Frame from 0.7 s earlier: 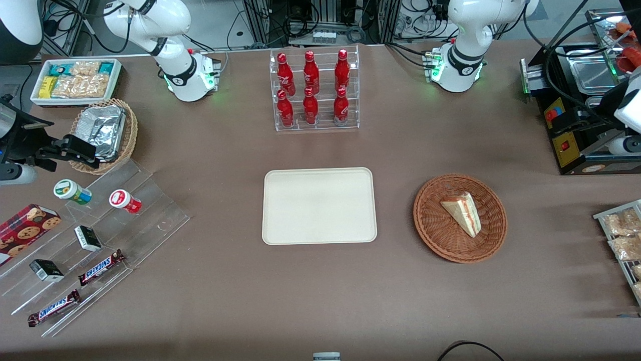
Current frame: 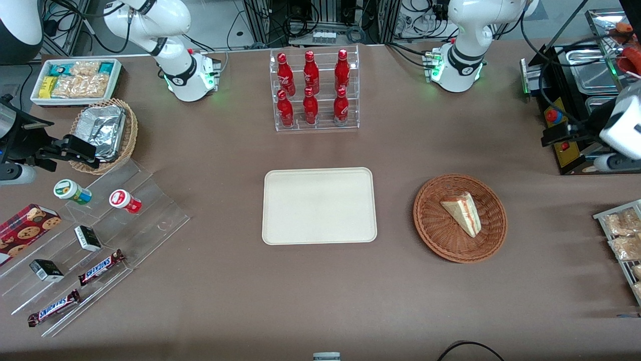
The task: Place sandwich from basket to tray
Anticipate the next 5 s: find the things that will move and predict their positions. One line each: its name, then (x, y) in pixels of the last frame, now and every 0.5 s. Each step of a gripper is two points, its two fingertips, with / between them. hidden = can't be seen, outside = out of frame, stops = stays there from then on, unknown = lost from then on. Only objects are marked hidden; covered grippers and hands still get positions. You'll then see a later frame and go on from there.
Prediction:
triangular sandwich: (463, 214) (463, 214) (463, 214) (463, 214) (463, 214) (463, 214) (464, 213) (465, 210) (447, 203) (397, 207) (353, 209)
gripper: (546, 142)/(587, 137) (532, 174)/(567, 165) (504, 201)/(527, 182) (471, 208)/(489, 189) (462, 208)/(482, 189) (459, 208)/(479, 190) (463, 205)/(472, 196) (472, 200)/(475, 197) (452, 189)/(456, 186) (393, 188)/(397, 186) (349, 191)/(353, 190)

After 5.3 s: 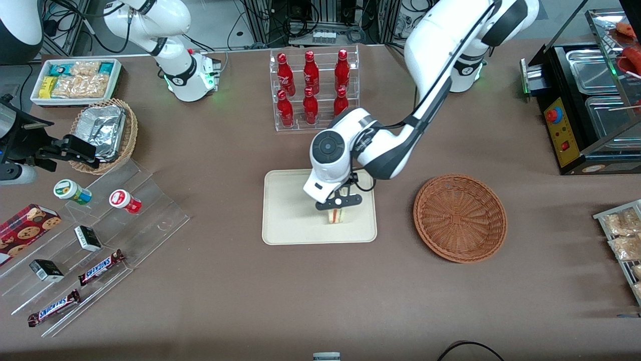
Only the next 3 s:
gripper: (337, 189)/(341, 188) (336, 190)/(339, 190) (327, 194)/(345, 191) (350, 184)/(381, 173) (421, 159)/(457, 143) (494, 140)/(535, 131) (551, 119)/(595, 116)

